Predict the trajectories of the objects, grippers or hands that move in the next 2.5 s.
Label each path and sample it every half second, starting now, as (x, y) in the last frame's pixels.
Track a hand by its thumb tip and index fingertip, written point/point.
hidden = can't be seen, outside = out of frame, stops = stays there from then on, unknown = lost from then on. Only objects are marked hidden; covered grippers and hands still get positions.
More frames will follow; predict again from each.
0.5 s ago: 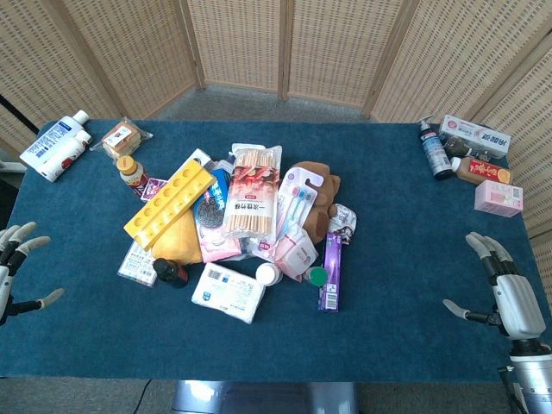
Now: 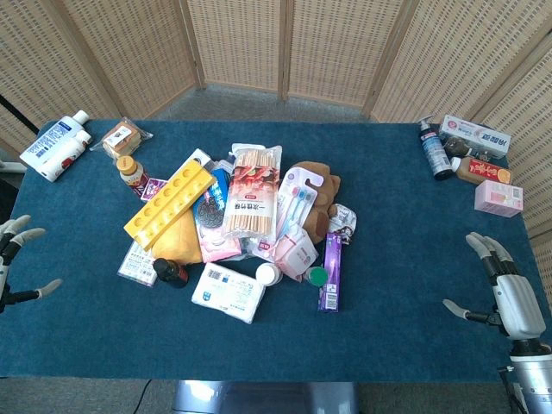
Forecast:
left robot hand: (61, 281)/(45, 230) (66, 235)/(39, 187) (92, 207)/(61, 158) (131, 197)/(102, 146) (154, 184)/(126, 135) (150, 181)/(145, 161)
right robot hand: (443, 301)/(467, 236) (453, 294)/(477, 230) (463, 287)/(490, 224) (467, 284)/(495, 222) (471, 284)/(501, 222) (474, 283)/(505, 221)

